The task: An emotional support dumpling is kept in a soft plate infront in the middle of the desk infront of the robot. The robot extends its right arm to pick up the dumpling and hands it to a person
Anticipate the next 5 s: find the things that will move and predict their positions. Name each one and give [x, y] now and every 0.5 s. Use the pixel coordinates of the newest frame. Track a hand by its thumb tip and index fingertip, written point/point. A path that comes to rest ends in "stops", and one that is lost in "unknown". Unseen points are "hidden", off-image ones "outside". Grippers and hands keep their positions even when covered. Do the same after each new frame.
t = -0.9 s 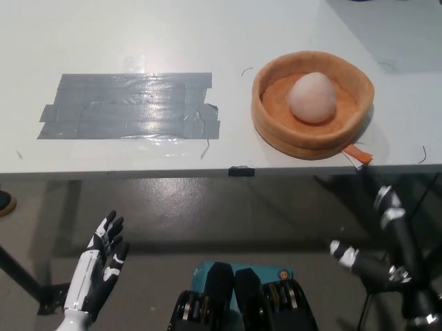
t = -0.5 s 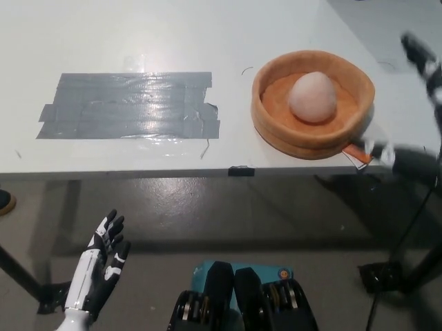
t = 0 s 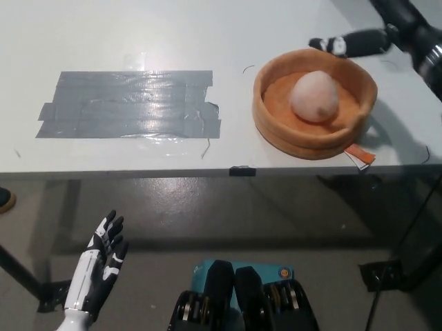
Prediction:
pale pink plush dumpling: [313, 97] [313, 97] [313, 97] [313, 97] [314, 99] [317, 108] [322, 100] [321, 65] [325, 2] [329, 0] [268, 21]
left robot hand: [126, 242]/[114, 210] [124, 238]/[113, 207] [125, 229]/[114, 197] [126, 225]/[115, 193] [126, 222]/[116, 189] [126, 221]/[116, 188] [125, 219]/[115, 186] [127, 220]/[116, 188] [128, 222]/[117, 190] stops
right robot hand: [309, 43]/[345, 0] [288, 93]/[287, 30] [300, 115]/[297, 59] [308, 118]/[303, 65] [307, 120]/[304, 71] [305, 118]/[315, 81] [306, 103]/[325, 72] [309, 53]/[331, 39] [314, 0]/[337, 0] [316, 0]/[338, 0] [259, 1]/[288, 0]
human hand: outside outside outside outside outside outside outside outside [242, 0]/[257, 13] [217, 28]/[242, 70] [230, 22]/[246, 52]

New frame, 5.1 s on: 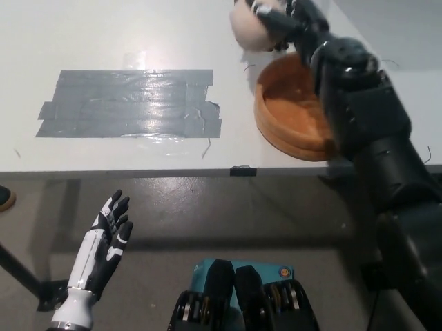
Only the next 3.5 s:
pale pink plush dumpling: [256, 26] [258, 51] [260, 1] hidden hidden hidden hidden hidden
right robot hand: [248, 1]/[278, 0] [238, 46]/[267, 9] [236, 15]/[266, 0] [235, 14]/[276, 0] [242, 47]/[290, 14] [274, 154]/[311, 80] [296, 203]/[340, 120] [311, 236]/[349, 162]
human hand: [233, 21]/[247, 48] [239, 38]/[238, 70] [230, 8]/[243, 14] outside outside outside outside outside

